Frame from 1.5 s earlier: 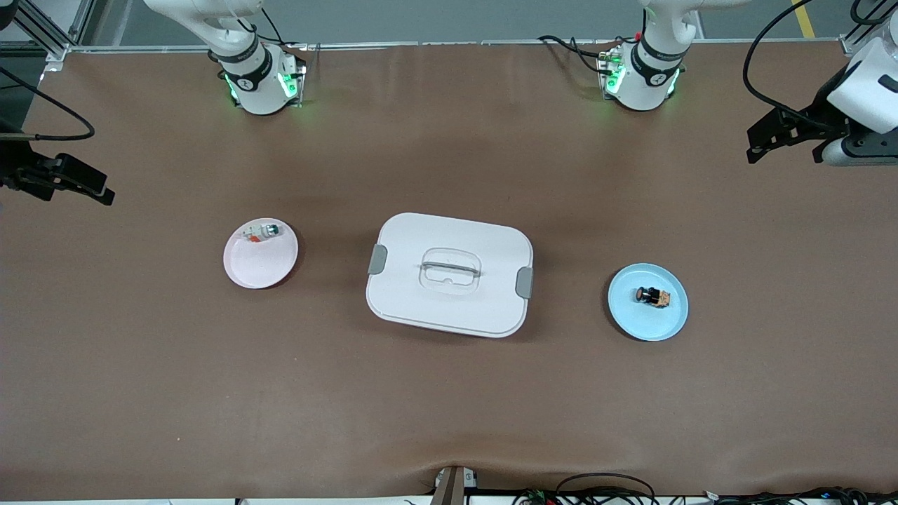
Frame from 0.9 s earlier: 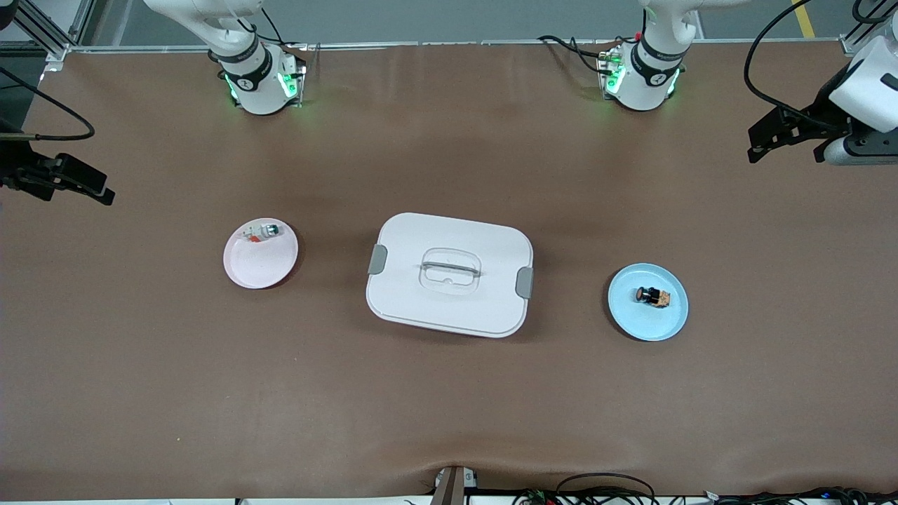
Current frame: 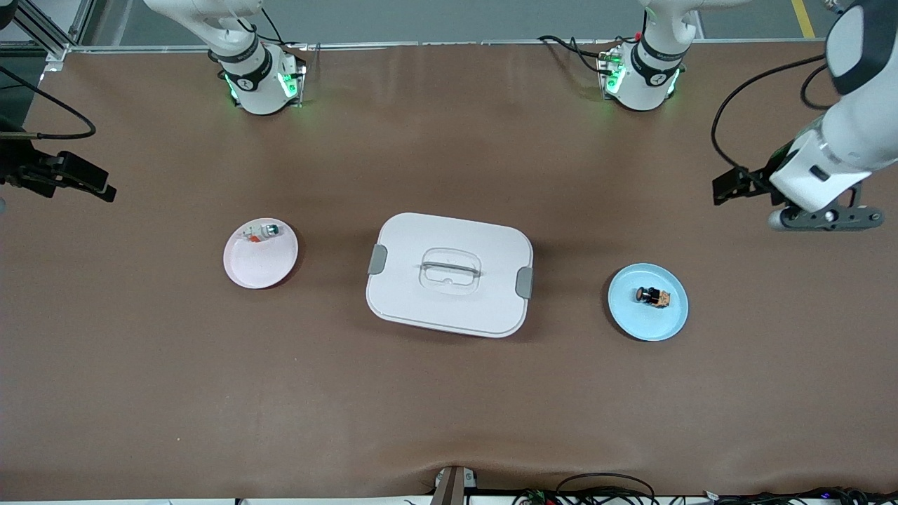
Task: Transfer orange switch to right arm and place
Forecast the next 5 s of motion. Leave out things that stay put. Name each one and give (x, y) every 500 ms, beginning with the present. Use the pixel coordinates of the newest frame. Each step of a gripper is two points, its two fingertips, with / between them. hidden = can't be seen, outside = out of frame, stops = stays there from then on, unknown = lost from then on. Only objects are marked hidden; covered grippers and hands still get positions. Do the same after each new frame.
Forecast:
black and orange switch: (652, 296) (652, 296) (652, 296) (652, 296) (652, 296) (652, 296) (652, 296) (654, 296) (662, 293) (671, 280) (652, 257)
robot's left gripper: (717, 202)/(769, 202) (680, 241)/(726, 242) (657, 270)/(698, 273) (646, 281)/(686, 288) (639, 287)/(677, 295) (637, 291)/(674, 299) (636, 294)/(673, 302) (643, 296)/(671, 302) (654, 295)/(683, 302) (661, 281)/(694, 285) (633, 258)/(669, 254)

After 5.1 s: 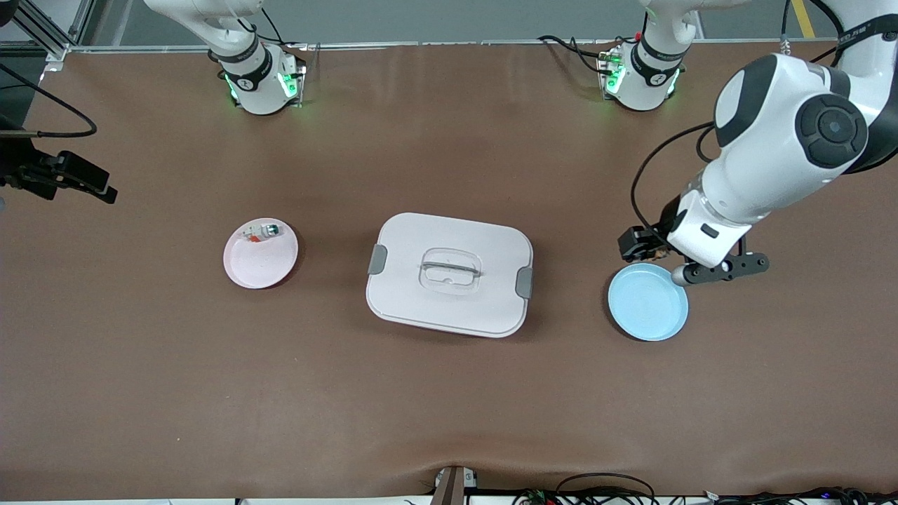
black and orange switch: (647, 251) (581, 230) (515, 209) (477, 199) (459, 197) (441, 195) (435, 194) (433, 194) (432, 194) (431, 194) (429, 200)
robot's left gripper: (622, 254)/(657, 248) (557, 231)/(586, 214) (498, 216)/(520, 190) (455, 209)/(471, 179) (433, 214)/(441, 180) (430, 216)/(436, 181) (429, 217)/(435, 182) (425, 214)/(431, 180) (425, 216)/(432, 181) (425, 216)/(432, 181) (430, 224)/(439, 179)
robot's right gripper: (56, 194)/(113, 198) (63, 196)/(119, 193) (152, 214)/(196, 201) (309, 215)/(344, 207) (391, 197)/(418, 190) (398, 194)/(425, 182) (412, 191)/(438, 178) (423, 203)/(449, 191) (439, 205)/(450, 200) stops

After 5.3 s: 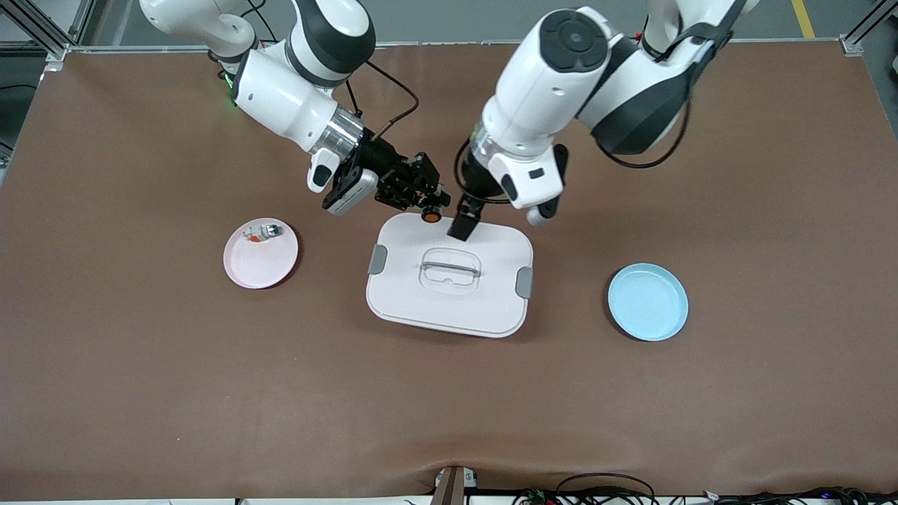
black and orange switch: (428, 208) (398, 224) (321, 233) (282, 241) (260, 246) (262, 247) (268, 250) stops
robot's left gripper: (454, 234)/(469, 191) (549, 232)/(583, 197) (645, 240)/(691, 217) (714, 241)/(766, 226) (749, 234)/(808, 227) (770, 196)/(835, 190) (770, 174)/(834, 168) (767, 174)/(829, 168) stops
robot's right gripper: (437, 211)/(449, 204) (400, 228)/(412, 219) (317, 236)/(329, 225) (276, 243)/(284, 230) (254, 256)/(260, 243) (260, 255)/(264, 243) (266, 256)/(269, 245) (268, 263)/(271, 251) (269, 269)/(273, 252) (266, 276)/(275, 243) (249, 275)/(256, 237)

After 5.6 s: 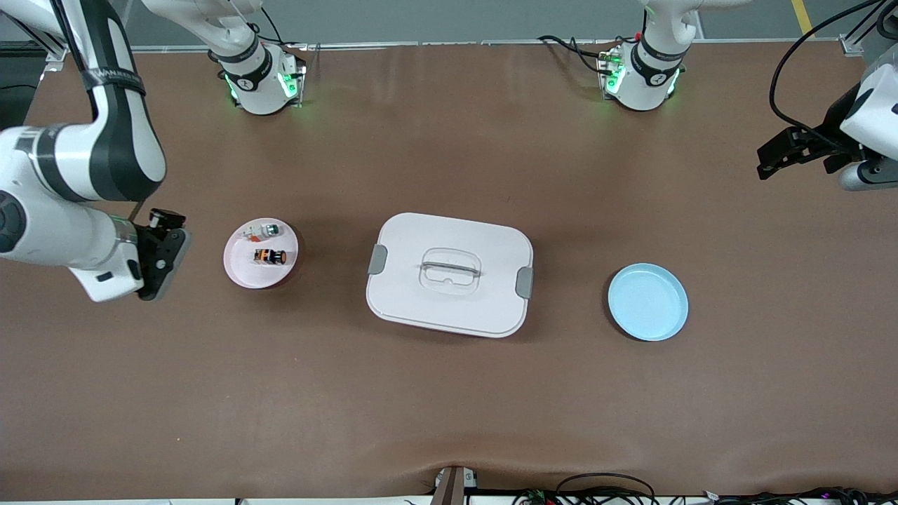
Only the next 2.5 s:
robot's right gripper: (163, 276)/(185, 235) (115, 257)/(155, 223) (68, 230)/(124, 213) (10, 223)/(73, 211) (20, 218)/(79, 211) (37, 204)/(95, 197)

